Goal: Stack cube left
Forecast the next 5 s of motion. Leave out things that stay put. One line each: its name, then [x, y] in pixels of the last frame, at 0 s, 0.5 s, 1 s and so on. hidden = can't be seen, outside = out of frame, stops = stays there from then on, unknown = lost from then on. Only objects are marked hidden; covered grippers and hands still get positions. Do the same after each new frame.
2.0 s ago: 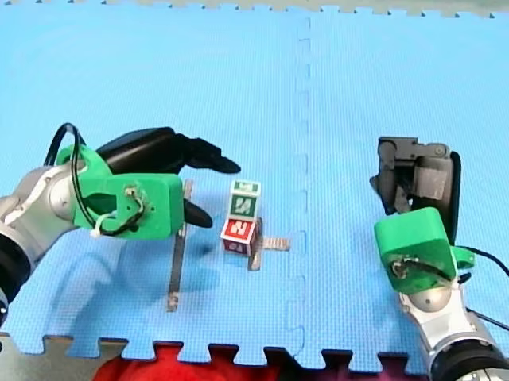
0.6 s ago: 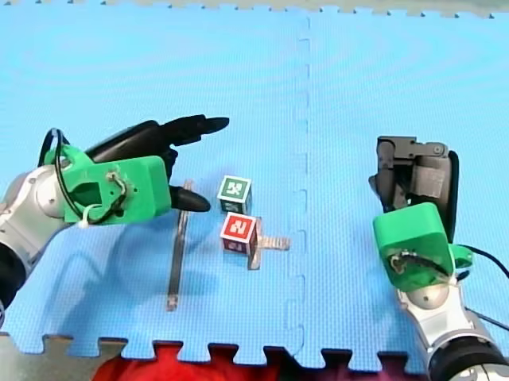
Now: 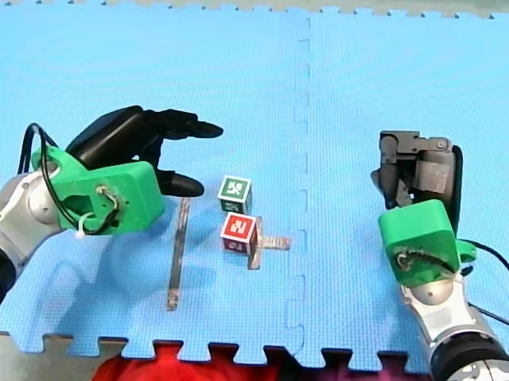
robot's left hand: [179, 189] [176, 186] [158, 187] [153, 210] [156, 208] [172, 192] [183, 200] [187, 208] [198, 203] [211, 205] [215, 209]
robot's right hand: [365, 162] [366, 160] [377, 156] [382, 166] [371, 165] [369, 163] [366, 163] [370, 163] [374, 162] [380, 162] [382, 158]

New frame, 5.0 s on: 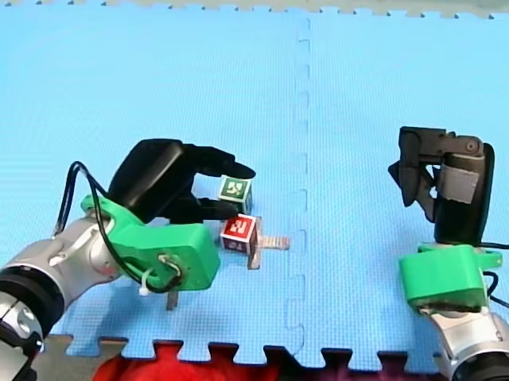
robot's left hand: [214, 209] [186, 209] [178, 205] [187, 204] [192, 204] [195, 214] [197, 217] [200, 219] stops
robot's right hand: [382, 158] [384, 159] [384, 162] [379, 164] [378, 167] [378, 168] [378, 168] [375, 174] [374, 178] stops

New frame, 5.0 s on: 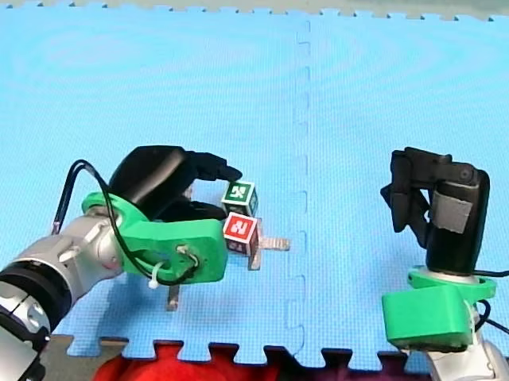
green cube: [239, 200] [236, 202] [232, 201] [216, 210] stops
robot's left hand: [201, 217] [204, 184] [200, 159] [196, 151] [197, 167] [179, 197] [169, 214] [168, 231] [173, 235] [191, 237] [198, 232]
robot's right hand: [375, 178] [378, 179] [380, 182] [381, 181] [381, 180] [381, 178] [385, 178] [386, 179] [385, 177] stops

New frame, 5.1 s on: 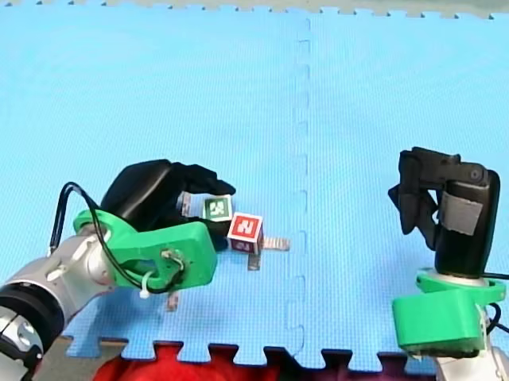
green cube: [217, 214] [217, 212] [217, 212] [217, 173] [218, 135] [228, 159] [232, 183] [234, 206] [237, 211] [235, 209] [232, 201]
robot's left hand: [200, 230] [200, 228] [200, 227] [201, 171] [193, 151] [202, 174] [205, 192] [207, 215] [211, 219] [208, 219] [208, 211]
robot's right hand: [383, 179] [387, 178] [387, 179] [389, 188] [393, 191] [392, 191] [391, 188] [388, 188] [387, 190] [385, 192] [382, 191]

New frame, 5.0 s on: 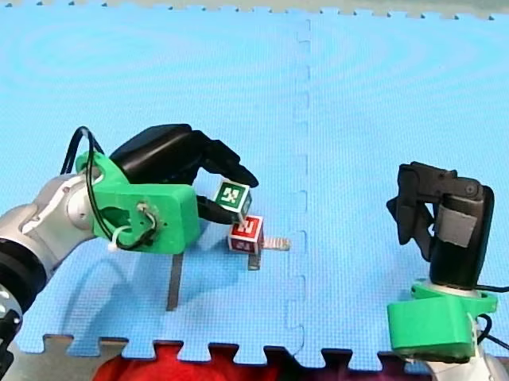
green cube: [232, 201] [231, 201] [235, 200] [242, 201] [243, 203] [243, 205] [243, 208] [243, 208] [242, 208] [239, 211] [239, 211]
robot's right hand: [381, 191] [378, 191] [378, 188] [377, 186] [381, 184] [381, 181] [379, 180] stops

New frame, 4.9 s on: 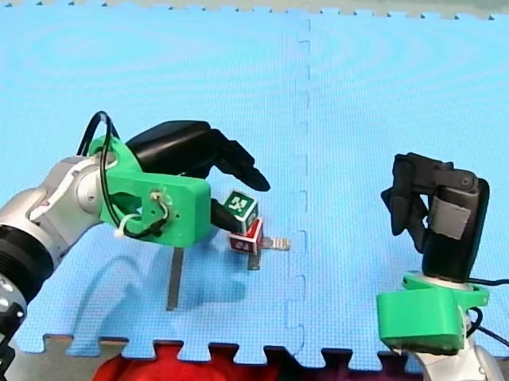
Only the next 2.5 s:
robot's left hand: [216, 214] [217, 219] [233, 193] [144, 164] [131, 183] [189, 212]
robot's right hand: [376, 181] [376, 182] [379, 185] [389, 190] [403, 196] [418, 197]

